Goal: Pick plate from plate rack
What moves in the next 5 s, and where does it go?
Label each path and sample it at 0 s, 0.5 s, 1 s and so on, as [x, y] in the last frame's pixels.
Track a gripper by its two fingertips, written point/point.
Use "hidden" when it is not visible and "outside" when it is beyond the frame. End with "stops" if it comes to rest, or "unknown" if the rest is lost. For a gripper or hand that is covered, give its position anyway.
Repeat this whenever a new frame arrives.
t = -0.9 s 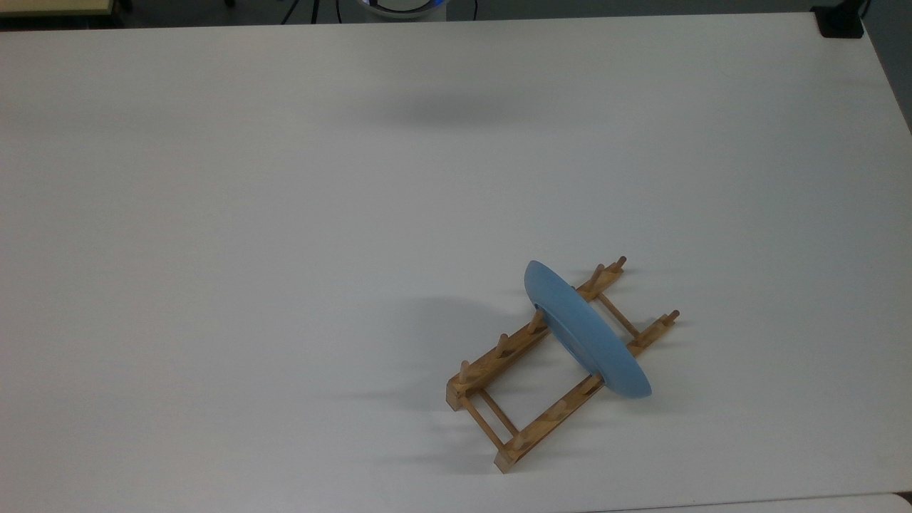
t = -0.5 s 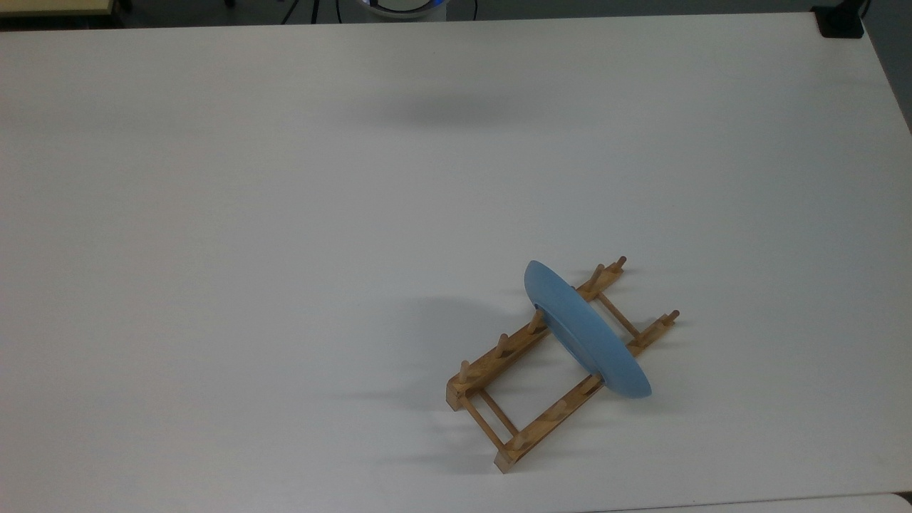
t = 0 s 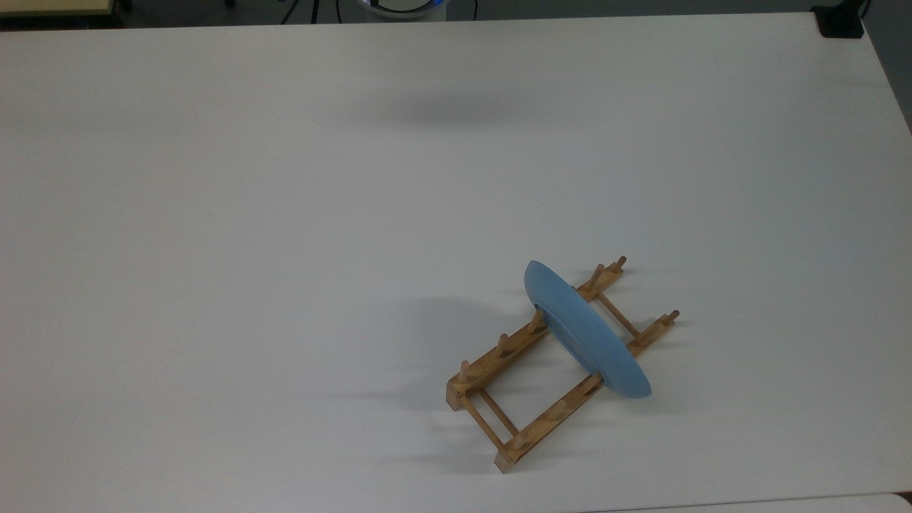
gripper: outside/[371, 1] outside/[372, 1] outside/[372, 1] [290, 4]/[375, 1] [309, 41]/[395, 33] [368, 130]/[456, 129] [443, 184]/[531, 190] [480, 249]/[558, 263] [510, 268]/[572, 276] [525, 282]/[565, 286] [536, 291]/[544, 291]

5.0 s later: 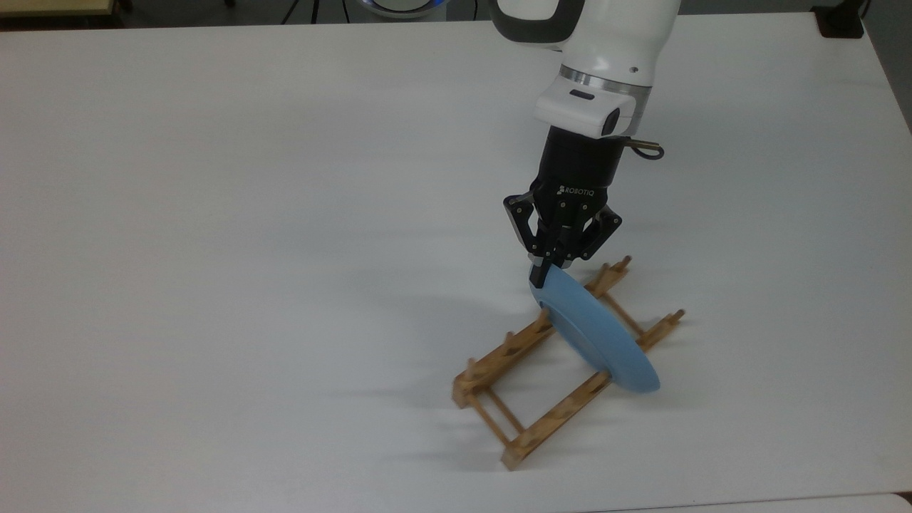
blue plate: [593, 328] [593, 328] [600, 315] [567, 259] [524, 154] [455, 68] [417, 108] [399, 147] [394, 165] [386, 170] [389, 171]
gripper: [536, 291]/[544, 291] [536, 291]/[542, 292] [532, 272]/[538, 273] [505, 226]/[512, 227] [457, 97]/[463, 97] [384, 51]/[390, 49] [350, 109]/[354, 108] [342, 148]/[346, 147] [330, 168]/[337, 166] [296, 174]/[353, 160] [272, 90]/[341, 91]

